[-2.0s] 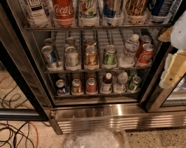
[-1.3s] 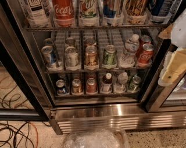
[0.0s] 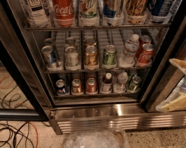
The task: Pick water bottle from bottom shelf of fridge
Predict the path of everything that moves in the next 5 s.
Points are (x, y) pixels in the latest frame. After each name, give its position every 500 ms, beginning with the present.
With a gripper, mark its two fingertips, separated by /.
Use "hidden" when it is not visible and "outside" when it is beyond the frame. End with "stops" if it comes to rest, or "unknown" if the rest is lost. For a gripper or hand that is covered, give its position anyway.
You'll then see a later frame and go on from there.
robot gripper: (157, 108)/(169, 60) (156, 108)/(169, 60) (150, 104)/(166, 60) (137, 96)/(159, 56) (124, 89)/(151, 55) (111, 84)/(143, 55) (108, 83)/(141, 55) (108, 85)/(142, 64) (114, 90)/(147, 81) (107, 91)/(141, 79) (101, 92)/(135, 78)

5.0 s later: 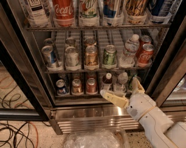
robot gripper: (101, 92)/(135, 78) (101, 93)/(137, 77) (100, 95)/(136, 77) (97, 96)/(134, 80) (97, 98)/(132, 85) (97, 99)/(132, 88) (99, 97)/(133, 88) (101, 97)/(136, 88) (102, 97)/(135, 89) (102, 96)/(135, 90) (104, 95)/(135, 90)

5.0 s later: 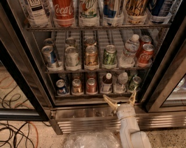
robot gripper: (104, 95)/(135, 90) (104, 95)/(135, 90) (109, 92)/(130, 89) (112, 90)/(126, 88) (112, 90)/(127, 88) (112, 90)/(127, 88) (111, 89)/(127, 87) (111, 86)/(127, 85) (112, 83)/(128, 82) (112, 81)/(128, 80) (113, 81)/(127, 79)

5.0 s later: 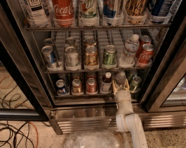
clear water bottle: (120, 81) (120, 81) (121, 81) (121, 82) (121, 82) (121, 82) (121, 83) (121, 87) (119, 93) (119, 94) (120, 96)
robot gripper: (113, 81)/(127, 79) (114, 81)/(127, 80) (115, 81)/(127, 80) (115, 81)/(127, 81) (115, 81)/(128, 81) (115, 81)/(128, 81) (115, 82)/(128, 81) (114, 87)/(128, 85) (112, 94)/(127, 90) (113, 97)/(127, 90) (113, 100)/(127, 90)

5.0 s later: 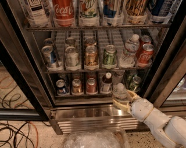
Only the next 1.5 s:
robot gripper: (113, 100)/(127, 90) (114, 103)/(128, 90) (115, 104)/(129, 90) (111, 102)/(126, 87)

